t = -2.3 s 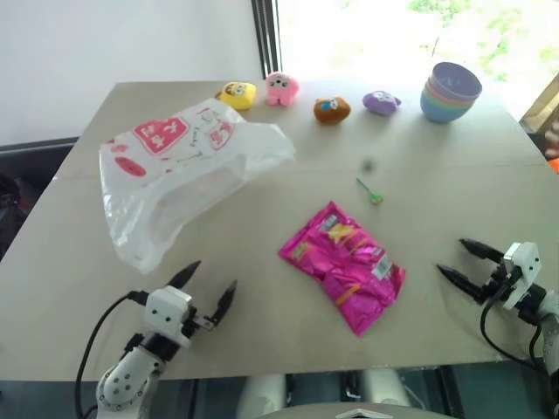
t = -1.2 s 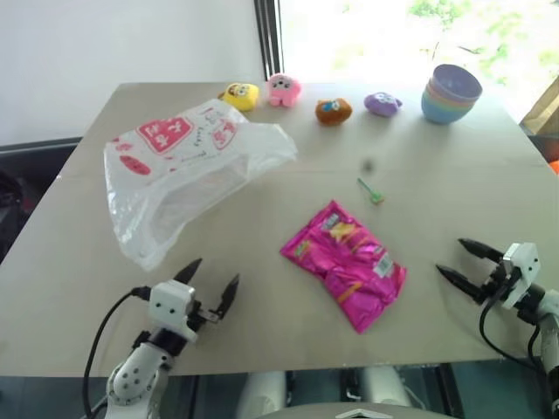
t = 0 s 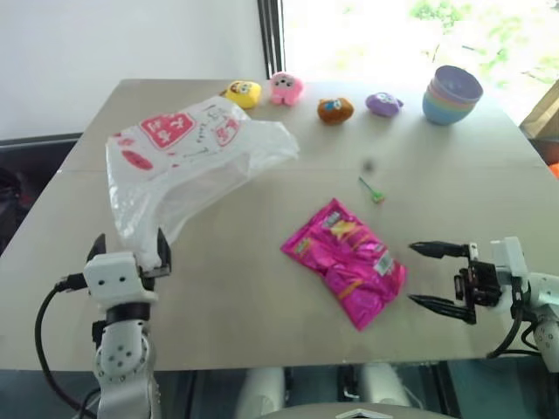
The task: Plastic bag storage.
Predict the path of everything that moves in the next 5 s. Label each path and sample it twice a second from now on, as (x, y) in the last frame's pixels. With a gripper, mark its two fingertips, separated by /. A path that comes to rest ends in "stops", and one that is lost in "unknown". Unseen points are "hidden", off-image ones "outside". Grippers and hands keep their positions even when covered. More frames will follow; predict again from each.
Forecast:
white plastic bag with red print: (184, 168) (184, 167) (186, 166) (188, 166) (189, 164) (191, 162) (205, 167) (220, 171) (233, 170) (262, 152) (325, 153)
pink snack packet: (346, 260) (345, 261) (347, 263) (347, 264) (346, 266) (341, 271) (320, 244) (299, 218) (283, 182) (285, 133) (328, 131)
left gripper: (103, 233)/(160, 228) (122, 229)/(160, 226) (136, 229)/(156, 226) (149, 229)/(153, 227) (155, 228)/(158, 226) (162, 224)/(165, 223) (197, 229)/(201, 230) (231, 235)/(236, 237) (260, 246)/(265, 249) (277, 254)/(281, 257) (256, 216)/(260, 218)
right gripper: (408, 296)/(408, 246) (391, 290)/(395, 249) (371, 280)/(379, 251) (355, 269)/(369, 249) (374, 252)/(389, 244) (346, 279)/(358, 275) (326, 251)/(335, 246) (306, 222)/(312, 218) (284, 189)/(288, 184) (287, 145)/(291, 140) (332, 155)/(338, 149)

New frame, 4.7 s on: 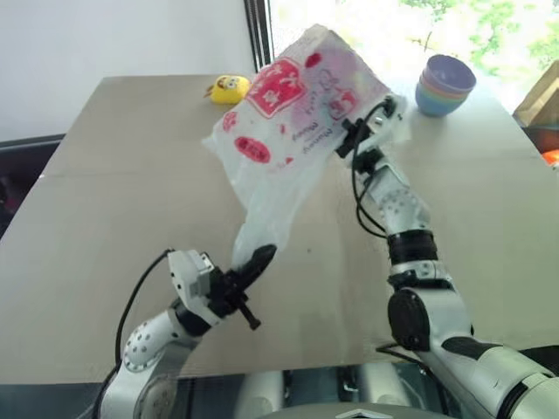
white plastic bag with red print: (300, 125) (321, 156) (310, 164) (301, 163) (266, 173) (258, 175) (256, 175) (260, 174) (274, 164) (288, 157) (281, 154)
pink snack packet: (311, 103) (320, 146) (301, 183) (293, 175) (260, 186) (254, 188) (251, 189) (254, 189) (268, 186) (286, 182) (281, 183)
green lollipop: hidden hidden hidden hidden (375, 189) (357, 156) (333, 115) (273, 141) hidden hidden hidden
left gripper: (273, 244)/(276, 247) (245, 196)/(249, 198) (218, 146)/(222, 146) (192, 123)/(197, 123) (134, 142)/(139, 142) (141, 147)/(144, 147) (155, 150)/(158, 150) (167, 154)/(171, 154) (182, 162)/(187, 162) (197, 169)/(203, 169) (213, 164)/(218, 165)
right gripper: (327, 115)/(332, 111) (329, 169)/(337, 157) (321, 204)/(335, 177) (426, 126)/(452, 127) (378, 205)/(402, 192) (349, 170)/(368, 157) (322, 123)/(337, 112) (270, 151)/(282, 139) (313, 150)/(324, 142) (358, 148)/(369, 144) (318, 157)/(330, 150)

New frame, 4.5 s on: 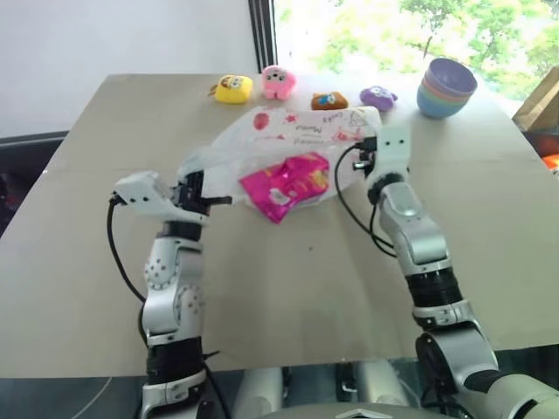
white plastic bag with red print: (288, 157) (281, 154) (274, 150) (275, 141) (266, 159) (277, 169) (277, 171) (292, 164) (320, 148) (336, 142) (349, 143)
pink snack packet: (286, 182) (281, 183) (277, 184) (275, 183) (265, 201) (262, 207) (265, 205) (282, 190) (324, 159) (337, 156) (336, 160)
green lollipop: hidden hidden (282, 154) (278, 143) (286, 152) (327, 142) (325, 156) (361, 167) (406, 151) (405, 143) (314, 167)
left gripper: (197, 169)/(203, 169) (213, 164)/(218, 165) (229, 159)/(233, 160) (230, 159)/(234, 160) (228, 160)/(232, 160) (228, 160)/(233, 161) (238, 153)/(242, 153) (242, 149)/(246, 149) (245, 155)/(249, 155) (256, 149)/(261, 150) (288, 124)/(291, 125)
right gripper: (358, 148)/(369, 144) (318, 157)/(330, 150) (279, 166)/(291, 156) (271, 153)/(286, 145) (280, 164)/(293, 151) (320, 155)/(329, 139) (320, 172)/(326, 153) (360, 183)/(365, 164) (404, 161)/(412, 149) (395, 149)/(410, 142) (308, 173)/(325, 162)

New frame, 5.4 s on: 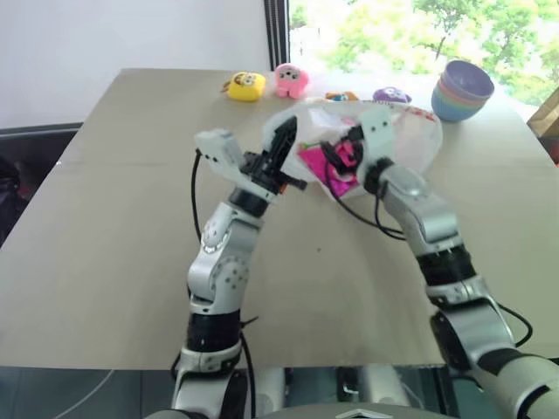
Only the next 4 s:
white plastic bag with red print: (355, 144) (352, 137) (351, 134) (349, 136) (348, 136) (341, 119) (329, 76) (314, 56) (328, 175)
pink snack packet: (340, 163) (344, 165) (345, 166) (344, 166) (343, 166) (337, 160) (328, 135) (306, 83) (334, 162)
left gripper: (293, 116)/(297, 117) (306, 112)/(310, 113) (312, 111)/(317, 113) (311, 112)/(315, 114) (309, 112)/(314, 113) (272, 86)/(276, 87) outside outside (252, 191)/(257, 193)
right gripper: (321, 142)/(349, 131) (348, 141)/(379, 129) (369, 134)/(402, 124) (383, 123)/(401, 118) (393, 111)/(398, 111) (407, 93)/(412, 92) (427, 28)/(432, 27) outside (404, 214)/(408, 211)

